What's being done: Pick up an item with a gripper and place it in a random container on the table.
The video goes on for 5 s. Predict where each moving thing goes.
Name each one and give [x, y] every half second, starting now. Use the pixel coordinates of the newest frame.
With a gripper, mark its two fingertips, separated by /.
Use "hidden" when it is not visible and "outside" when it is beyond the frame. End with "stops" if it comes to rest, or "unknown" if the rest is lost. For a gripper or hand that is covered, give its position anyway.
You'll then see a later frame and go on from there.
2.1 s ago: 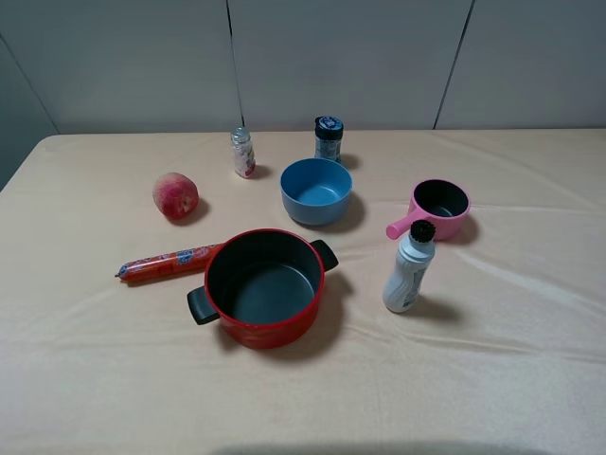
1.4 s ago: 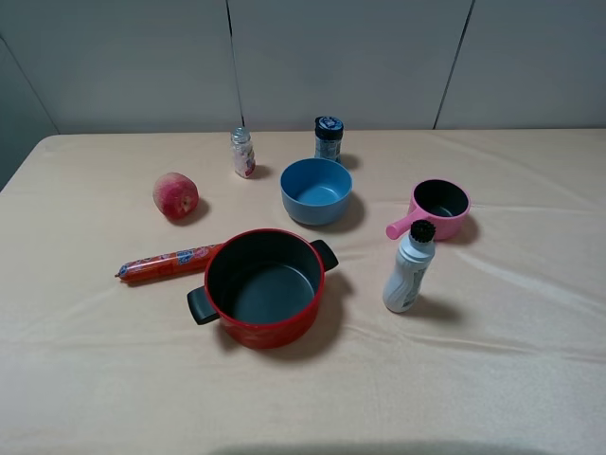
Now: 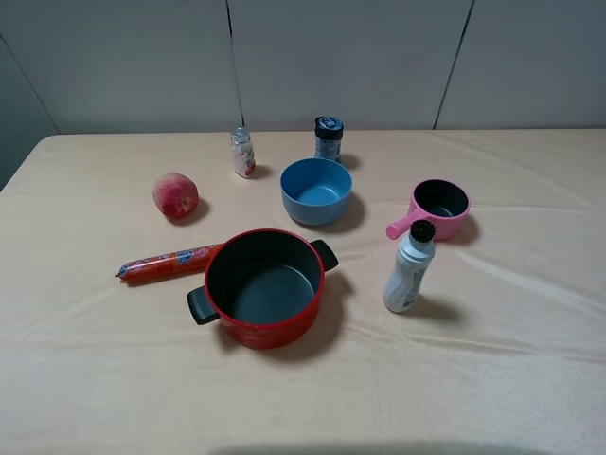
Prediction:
black robot gripper: outside outside outside outside [536, 134]/[590, 106] [428, 98]/[501, 66] [338, 73]/[414, 34] [294, 54]/[363, 17] [263, 51]/[325, 16] [241, 66]/[297, 35] [225, 85]/[277, 57]

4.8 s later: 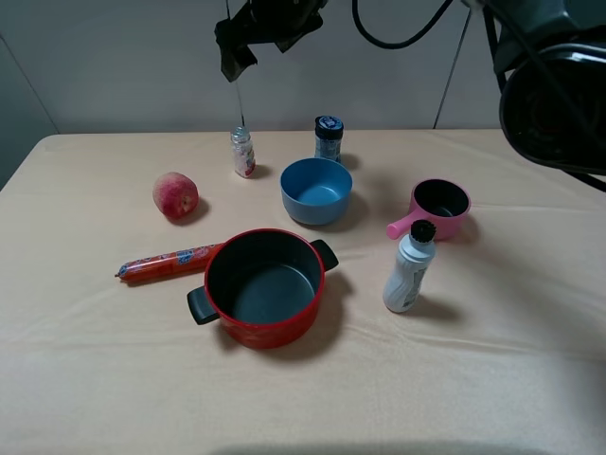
small clear candy bottle: [243, 153] [243, 153] [243, 153] [243, 153] [243, 153] [243, 153] [242, 154] [241, 155] [241, 155] [241, 144] [244, 127]
black robot gripper: [228, 77]/[282, 48] [220, 98]/[270, 69] [217, 125]/[265, 98] [218, 142]/[264, 116] [219, 160]/[263, 134] [221, 163]/[259, 141] [224, 162]/[254, 144] [226, 161]/[249, 148] [227, 161]/[248, 149] [228, 150]/[249, 138] [233, 133]/[253, 120]

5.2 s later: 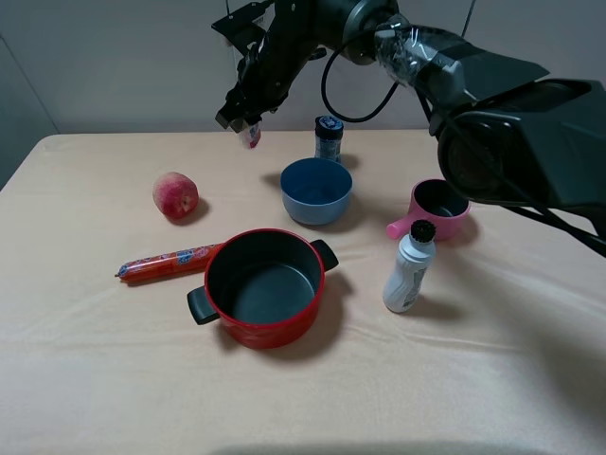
small clear candy bottle: [246, 121] [263, 109] [280, 98] [301, 92] [358, 99] [422, 109] [461, 130] [470, 151] [462, 164] [460, 170] [457, 172]
black robot gripper: [235, 127]/[256, 115] [252, 116]/[274, 102] [270, 104]/[292, 90] [290, 99]/[312, 85] [346, 106]/[368, 91] [408, 115]/[432, 102] [446, 135]/[470, 122] [453, 159]/[477, 146] [445, 176]/[469, 162] [440, 185]/[464, 170] [437, 187]/[461, 172]

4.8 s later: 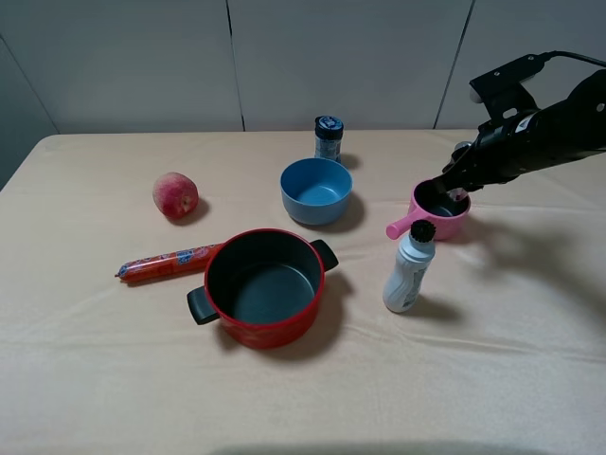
small clear candy bottle: [459, 172] [455, 172] [435, 174] [444, 194] [448, 203] stops
black robot gripper: [439, 187]/[463, 172] [433, 187]/[458, 172] [414, 190]/[438, 174] [409, 188]/[444, 170] [406, 188]/[447, 167] [408, 180]/[450, 160] [426, 151]/[470, 130] [456, 148]/[504, 126] [489, 169]/[540, 145] outside outside

